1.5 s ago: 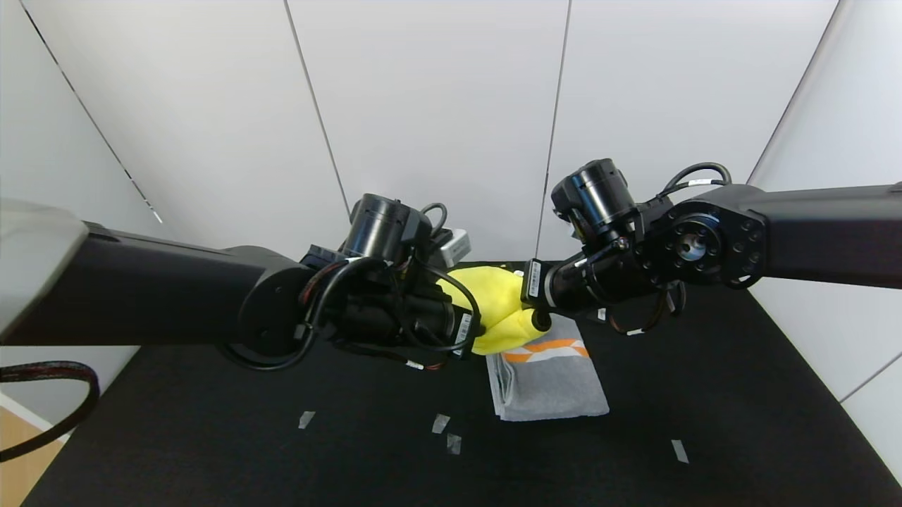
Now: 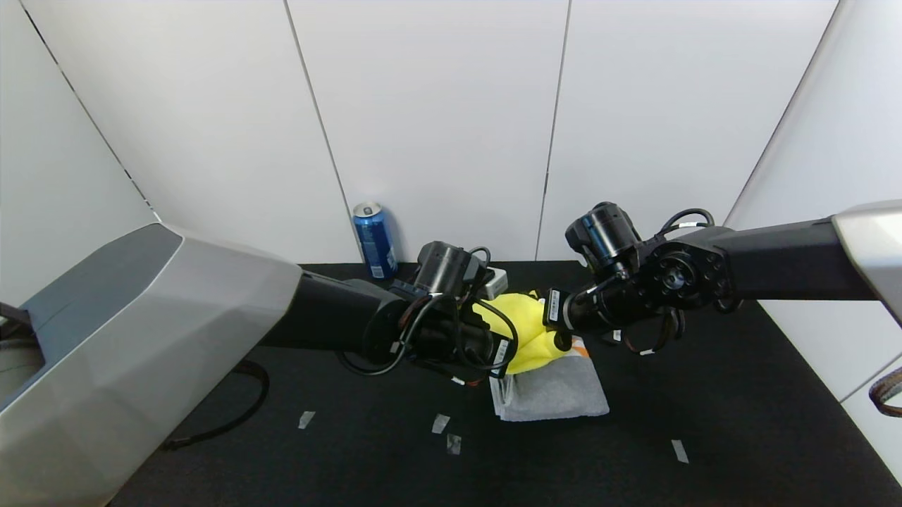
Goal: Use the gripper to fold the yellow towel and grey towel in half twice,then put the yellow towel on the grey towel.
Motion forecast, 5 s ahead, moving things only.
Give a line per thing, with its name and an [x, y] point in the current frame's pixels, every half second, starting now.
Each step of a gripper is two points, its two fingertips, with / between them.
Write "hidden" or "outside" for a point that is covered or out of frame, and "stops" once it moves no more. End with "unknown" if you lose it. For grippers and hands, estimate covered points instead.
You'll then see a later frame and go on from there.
robot's left gripper: [502, 352]/[505, 354] [499, 361]/[502, 362] [495, 362]/[503, 365] [483, 356]/[517, 371] [472, 342]/[517, 361] [463, 335]/[514, 355] [422, 332]/[481, 359] [336, 364]/[404, 410] [214, 397]/[285, 459] [47, 498]/outside outside
robot's right gripper: [556, 326]/[560, 328] [563, 340]/[567, 342] [566, 346]/[570, 348] [550, 344]/[585, 357] [549, 327]/[598, 345] [558, 307]/[613, 331] [591, 298]/[655, 327] [714, 338]/[788, 355] [877, 399]/outside outside outside

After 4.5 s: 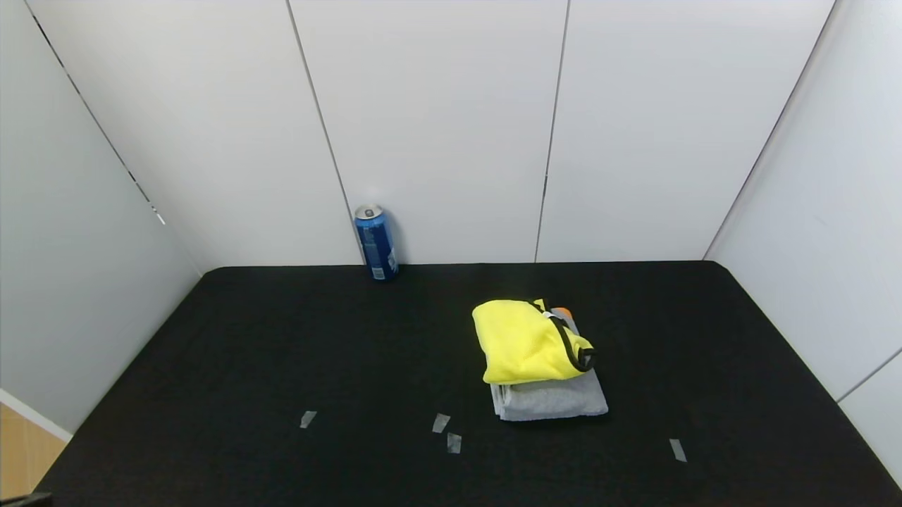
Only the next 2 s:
robot's left gripper: [37, 506]/outside outside outside outside outside

